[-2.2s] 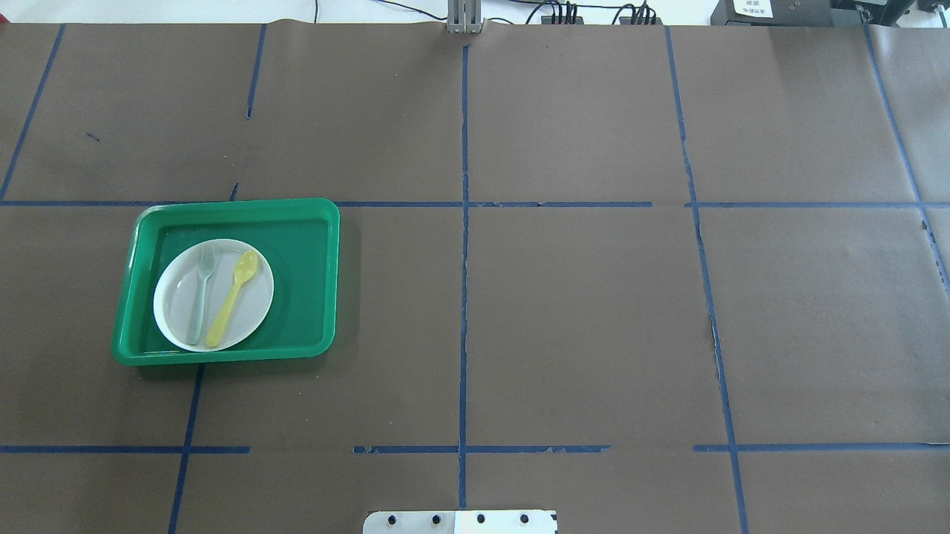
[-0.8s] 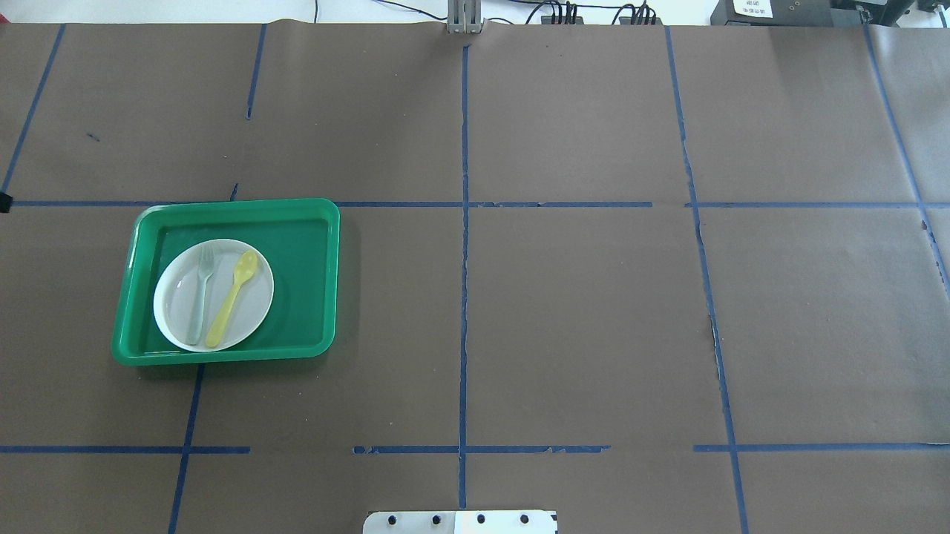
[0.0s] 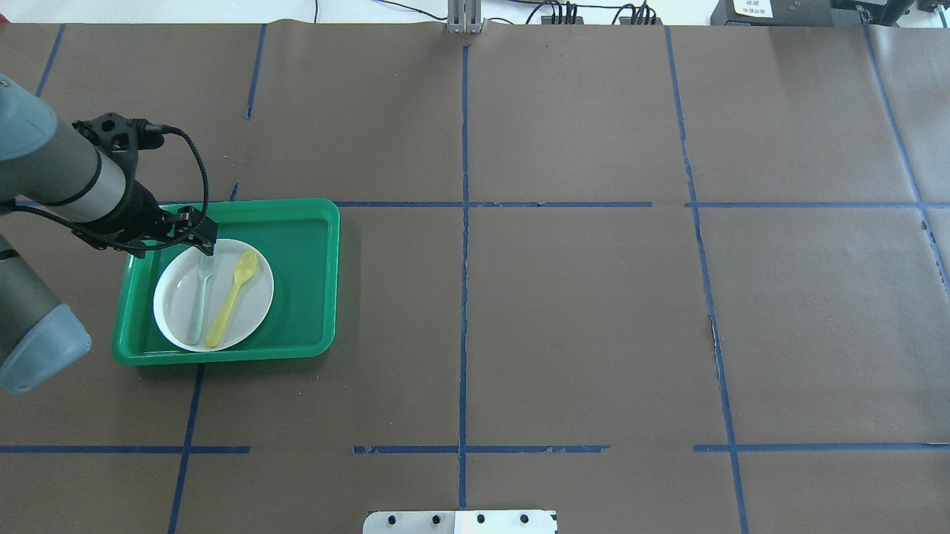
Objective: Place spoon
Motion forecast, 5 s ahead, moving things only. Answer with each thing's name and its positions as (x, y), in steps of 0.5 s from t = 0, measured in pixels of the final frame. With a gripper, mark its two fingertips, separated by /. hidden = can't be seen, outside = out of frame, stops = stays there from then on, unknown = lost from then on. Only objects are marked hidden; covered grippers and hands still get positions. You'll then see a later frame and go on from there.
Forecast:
yellow plastic spoon: (232, 297) (232, 297) (232, 297) (232, 297) (232, 297) (232, 297) (228, 293) (218, 283) (207, 272) (240, 268) (291, 274)
robot's left gripper: (137, 247)/(201, 246) (179, 272)/(237, 270) (198, 290)/(245, 289) (207, 299)/(246, 299) (213, 299)/(249, 299) (218, 300)/(243, 300) (223, 299)/(233, 299) (212, 289)/(222, 289) (213, 270)/(225, 270) (269, 266)/(280, 265) (288, 286)/(298, 286)

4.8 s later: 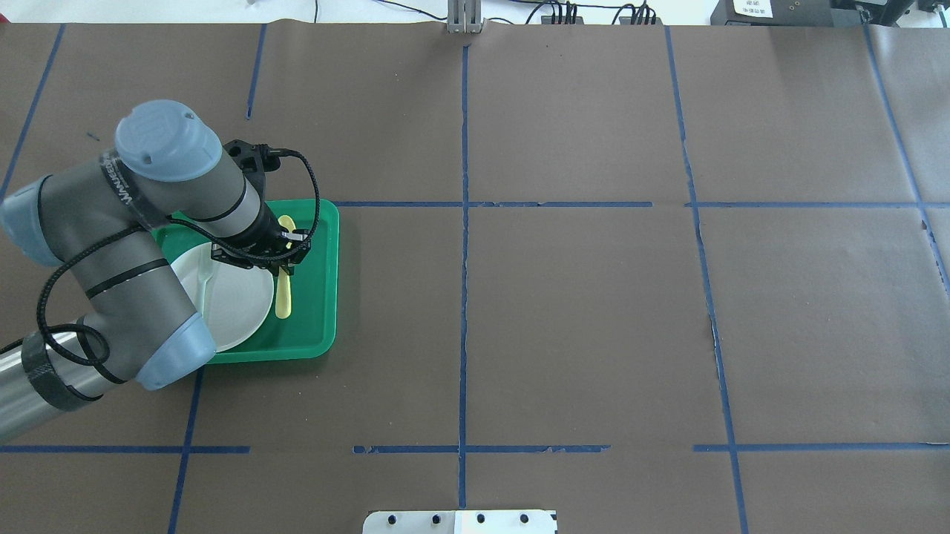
yellow plastic spoon: (285, 266) (301, 291) stops
robot's left gripper: (283, 278)/(294, 277) (290, 294)/(301, 294) (259, 274)/(312, 270) (175, 171)/(240, 169) (20, 132)/(88, 151) outside outside outside outside outside outside

